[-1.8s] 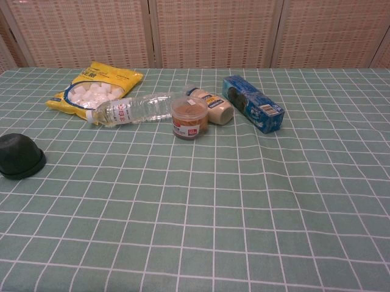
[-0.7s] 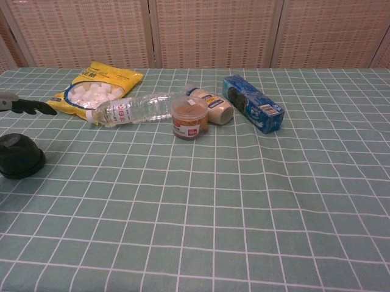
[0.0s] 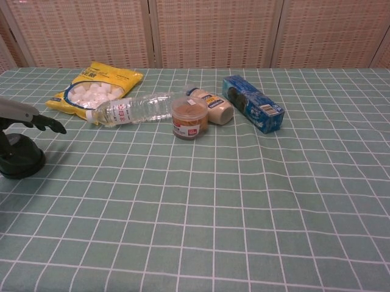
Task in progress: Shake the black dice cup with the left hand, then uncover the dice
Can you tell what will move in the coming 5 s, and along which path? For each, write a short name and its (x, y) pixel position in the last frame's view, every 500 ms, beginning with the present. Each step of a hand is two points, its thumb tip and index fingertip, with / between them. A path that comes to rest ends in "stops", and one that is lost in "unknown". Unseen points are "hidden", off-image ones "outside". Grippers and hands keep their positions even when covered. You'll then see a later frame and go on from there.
black dice cup: (18, 155) (18, 155) (18, 155) (15, 157) (11, 159) (9, 161) (12, 160) (21, 150) (38, 102) (39, 93) (16, 131)
black round dice tray: (23, 164) (23, 164) (23, 164) (18, 166) (14, 169) (12, 171) (16, 169) (28, 159) (54, 107) (60, 95) (27, 137)
left robot hand: (8, 156)/(66, 133) (0, 161)/(51, 141) (0, 164)/(50, 142) (0, 166)/(41, 153) (0, 168)/(35, 154) (0, 170)/(31, 156) (0, 169)/(34, 154) (5, 162)/(44, 142) (33, 106)/(53, 88) (41, 89)/(51, 75) (13, 135)/(35, 120)

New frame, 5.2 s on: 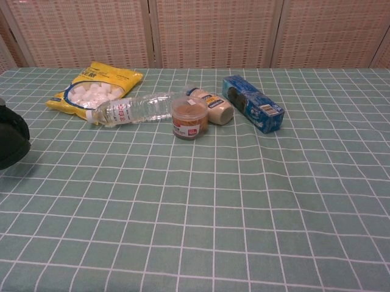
black dice cup: (6, 145) hidden (49, 104) (52, 116) (25, 146) (16, 156) (19, 152) stops
black round dice tray: (10, 153) hidden (64, 111) (66, 122) (33, 155) (21, 165) (24, 161) stops
left robot hand: (0, 153)/(28, 139) (0, 126)/(3, 109) (31, 118)/(56, 95) (45, 124)/(74, 102) (12, 158)/(49, 138) (0, 168)/(41, 150) (6, 166)/(47, 140) (6, 166)/(47, 136) (1, 160)/(49, 127) (0, 156)/(44, 128) (1, 153)/(35, 135)

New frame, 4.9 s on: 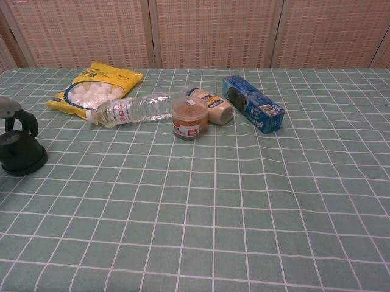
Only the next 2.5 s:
black dice cup: (21, 151) (26, 149) (18, 122) (1, 136) (1, 147) (1, 147)
left robot hand: (0, 153)/(35, 136) (5, 152)/(40, 132) (0, 123)/(29, 105) outside outside (0, 128)/(8, 97)

